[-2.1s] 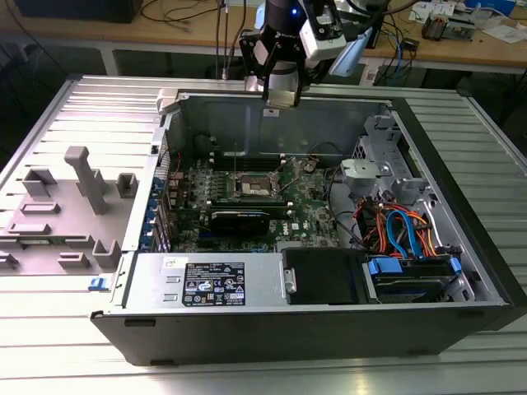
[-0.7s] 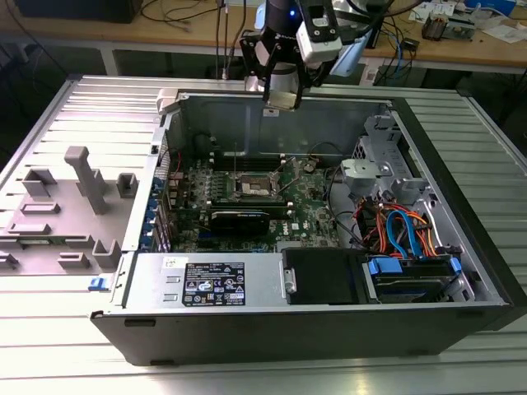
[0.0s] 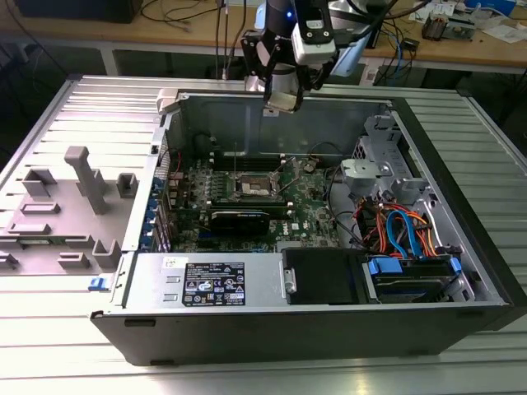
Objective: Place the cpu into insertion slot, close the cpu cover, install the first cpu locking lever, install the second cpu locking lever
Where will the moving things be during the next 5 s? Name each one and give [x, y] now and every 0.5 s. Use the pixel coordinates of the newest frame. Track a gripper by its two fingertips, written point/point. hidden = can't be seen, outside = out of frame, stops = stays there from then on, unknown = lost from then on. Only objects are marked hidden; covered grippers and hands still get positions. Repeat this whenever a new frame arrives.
gripper: [296, 106]/[269, 100] [296, 108]/[270, 101] [296, 109]/[271, 101] [296, 110]/[271, 102] [296, 111]/[272, 102] [296, 112]/[273, 103] [296, 114]/[274, 103] [296, 115]/[274, 104] [296, 116]/[275, 104] stops

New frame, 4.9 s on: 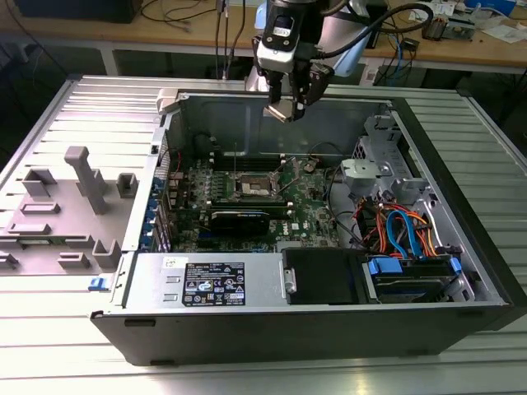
silver CPU chip: [282, 110] [281, 113] [281, 115] [281, 116] [280, 118] [280, 119] [280, 120] stops
gripper: [294, 118]/[275, 105] [292, 121]/[275, 107] [292, 123]/[275, 109] [291, 125]/[276, 110] [290, 128]/[277, 112] [289, 131]/[278, 115] stops

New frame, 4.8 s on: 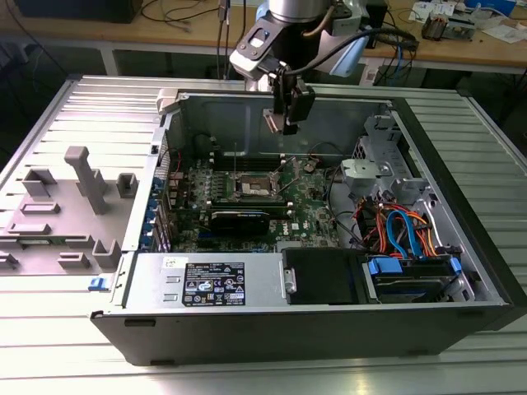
gripper: [288, 133]/[279, 117] [287, 135]/[280, 118] [286, 138]/[280, 122] [286, 139]/[280, 122] [286, 139]/[280, 123] [286, 141]/[280, 124] stops

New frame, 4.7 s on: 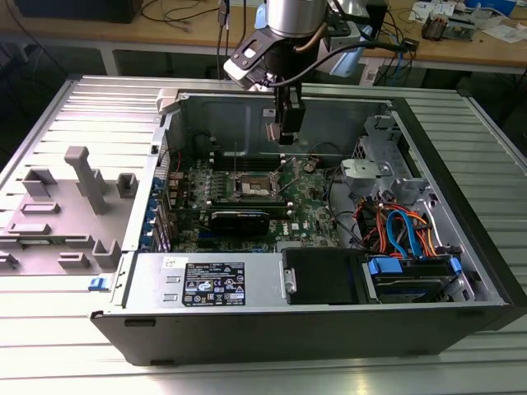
silver CPU chip: [281, 132] [281, 133] [280, 134] [280, 135] [280, 135] [280, 137] [280, 138] [280, 139] [280, 139] [278, 140] [274, 141]

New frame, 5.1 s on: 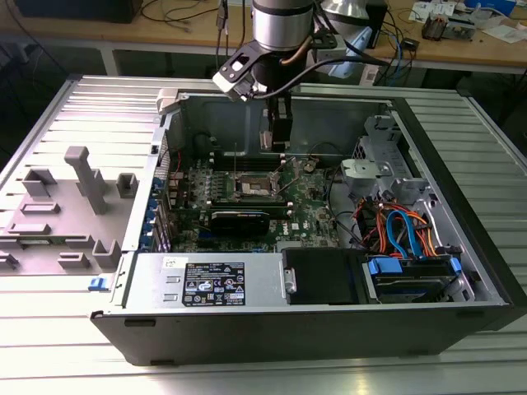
silver CPU chip: [273, 142] [271, 143] [268, 145] [266, 147] [263, 150] [261, 155] [260, 158] stops
gripper: [276, 151]/[274, 134] [270, 154]/[268, 137] [268, 156]/[266, 139] [268, 156]/[266, 139] [266, 160]/[264, 143] [263, 164]/[262, 148] [262, 168]/[261, 151] stops

